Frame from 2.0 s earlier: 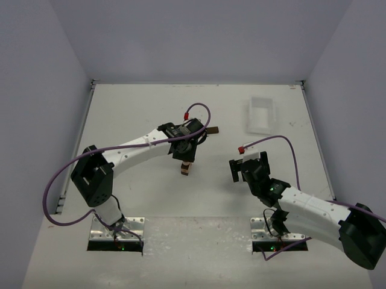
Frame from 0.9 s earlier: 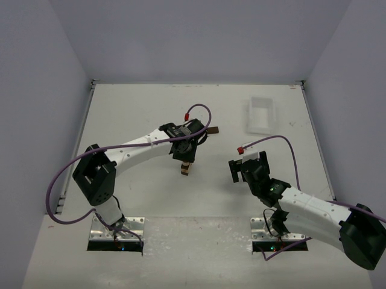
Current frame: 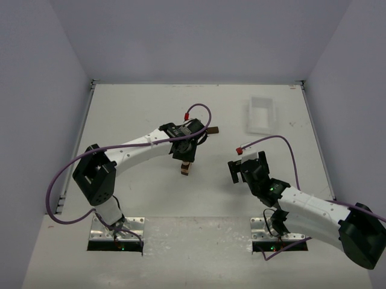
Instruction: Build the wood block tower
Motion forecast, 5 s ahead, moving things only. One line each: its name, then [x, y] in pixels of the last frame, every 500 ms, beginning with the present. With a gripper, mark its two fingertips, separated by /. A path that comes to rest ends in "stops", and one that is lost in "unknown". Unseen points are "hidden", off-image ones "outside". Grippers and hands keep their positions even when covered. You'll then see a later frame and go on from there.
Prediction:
robot's left gripper: [184, 158]/[189, 159] [185, 158]/[189, 159] [184, 158]/[190, 159] [180, 155]/[195, 159] [174, 145]/[196, 148] [141, 139]/[161, 130] [136, 139]/[155, 128] [134, 139]/[153, 128] [134, 139]/[153, 128] [140, 143]/[159, 133] [135, 145]/[154, 135]
robot's right gripper: [235, 168]/[255, 163] [234, 168]/[255, 163] [234, 168]/[254, 163] [234, 168]/[254, 162] [230, 166]/[250, 160] [213, 149]/[232, 144] [203, 136]/[221, 134] [206, 129]/[223, 129] [209, 130]/[219, 129] [207, 129]/[217, 124] [191, 143]/[196, 132]

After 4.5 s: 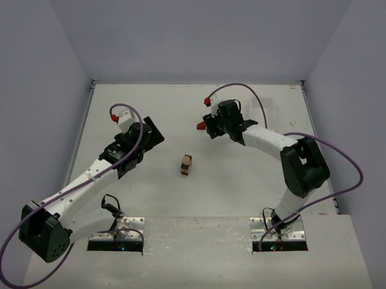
robot's right gripper: [208, 130]/[218, 125] [192, 141]/[197, 131] [185, 150]/[187, 138] [182, 154]/[190, 143] [183, 161]/[190, 151] stops

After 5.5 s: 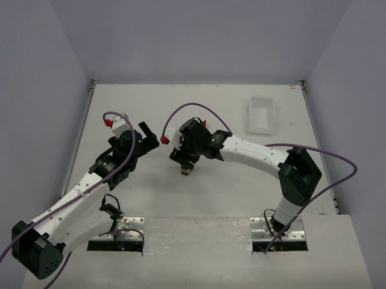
red-brown triangular block: [201, 126] [201, 126] hidden [201, 126] [201, 126] [202, 125] [203, 126] [204, 152] [205, 171] [204, 181] [202, 184]
robot's left gripper: [134, 143]/[154, 135] [134, 143]/[154, 135] [134, 143]/[154, 135] [136, 144]/[155, 136] [138, 145]/[157, 137] [138, 145]/[158, 138] [139, 145]/[158, 138] [153, 140]/[171, 139] [187, 159]/[190, 172] [202, 173]/[199, 189] [203, 176]/[201, 183]
robot's right gripper: [181, 164]/[187, 151] [180, 167]/[188, 149] [179, 163]/[188, 143] [199, 134]/[216, 123] [197, 123]/[211, 121] [202, 124]/[207, 124] [203, 124]/[203, 123] [203, 132]/[203, 132] [210, 171]/[210, 171] [208, 176]/[208, 176] [205, 183]/[205, 183]

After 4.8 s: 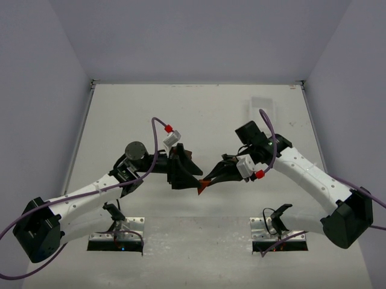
red-brown triangular block: [203, 186] [201, 183] [200, 181] [199, 172] hidden hidden hidden [153, 157] [153, 157] [157, 149] [172, 142]
robot's left gripper: [203, 174]/[201, 185] [203, 177]/[200, 186] [202, 179]/[201, 184] [200, 169]/[200, 172] [156, 146]/[161, 144] [145, 153]/[150, 151] [150, 154]/[155, 154] [148, 154]/[158, 153] [149, 153]/[155, 152] [149, 153]/[154, 152] [180, 135]/[185, 137]
robot's right gripper: [206, 184]/[206, 183] [203, 179]/[203, 179] [203, 180]/[203, 180] [212, 194]/[197, 170] [204, 146]/[217, 128] [226, 152]/[246, 145] [230, 158]/[249, 151] [229, 158]/[249, 151] [229, 160]/[248, 152] stops

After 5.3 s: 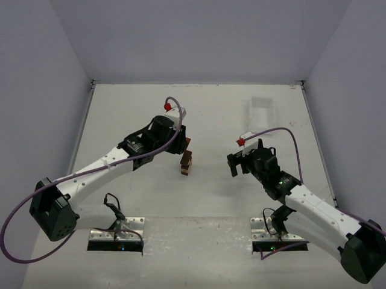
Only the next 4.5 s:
robot's left gripper: [183, 142]/[187, 144] [182, 147]/[187, 149] [182, 151]/[187, 153] [184, 153]/[189, 155] stops

